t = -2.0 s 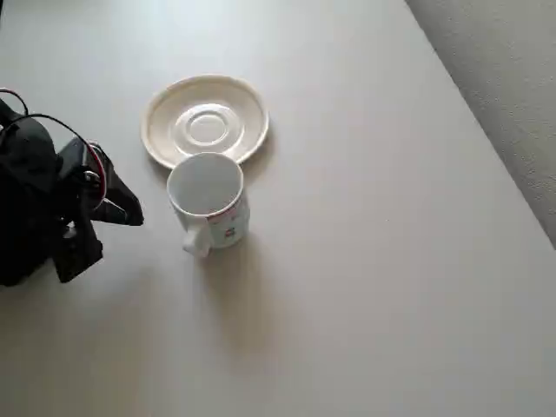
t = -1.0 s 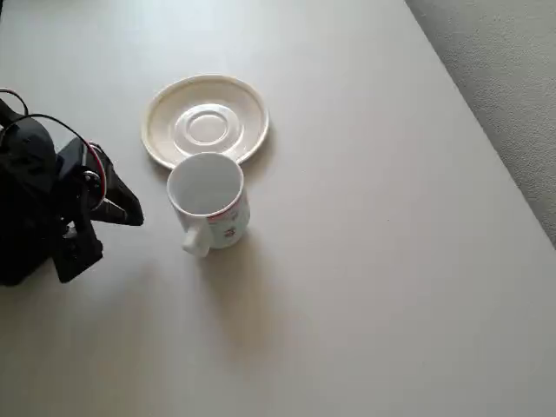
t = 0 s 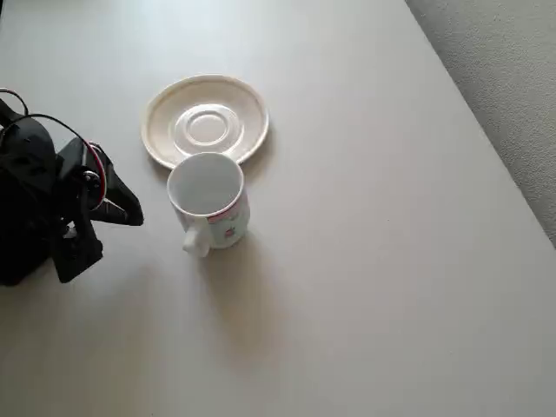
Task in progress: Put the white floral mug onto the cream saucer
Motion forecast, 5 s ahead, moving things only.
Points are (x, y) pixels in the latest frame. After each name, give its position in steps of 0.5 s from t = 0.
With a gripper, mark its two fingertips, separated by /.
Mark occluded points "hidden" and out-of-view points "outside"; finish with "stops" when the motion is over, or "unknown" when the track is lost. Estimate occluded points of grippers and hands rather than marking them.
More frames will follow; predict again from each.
white floral mug: (208, 202) (208, 202) (208, 202) (208, 202) (208, 202) (208, 202) (193, 201) (168, 153) (164, 104) (180, 92) (191, 100)
black robot gripper: (142, 222)/(140, 225) (143, 221)/(140, 225) (144, 216)/(138, 222) (147, 200)/(131, 216) (180, 208)/(161, 225) (193, 215)/(180, 228) (175, 210)/(168, 217) (150, 164)/(145, 171) (149, 116)/(144, 122) (168, 106)/(163, 112) (181, 112)/(175, 119)

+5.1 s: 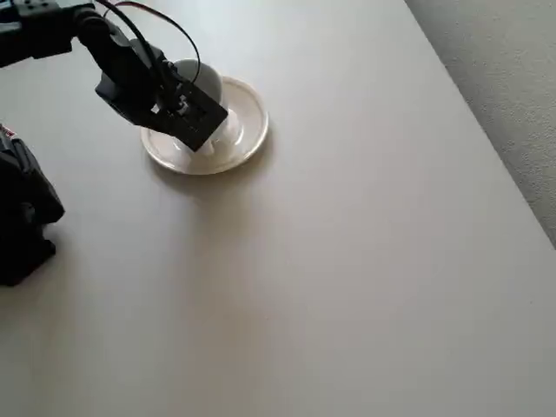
black robot gripper: (183, 114)/(177, 120) (195, 103)/(180, 119) (199, 88)/(176, 107) (182, 87)/(158, 107) (140, 176)/(134, 182) (136, 203)/(134, 207) (142, 216)/(139, 219) stops

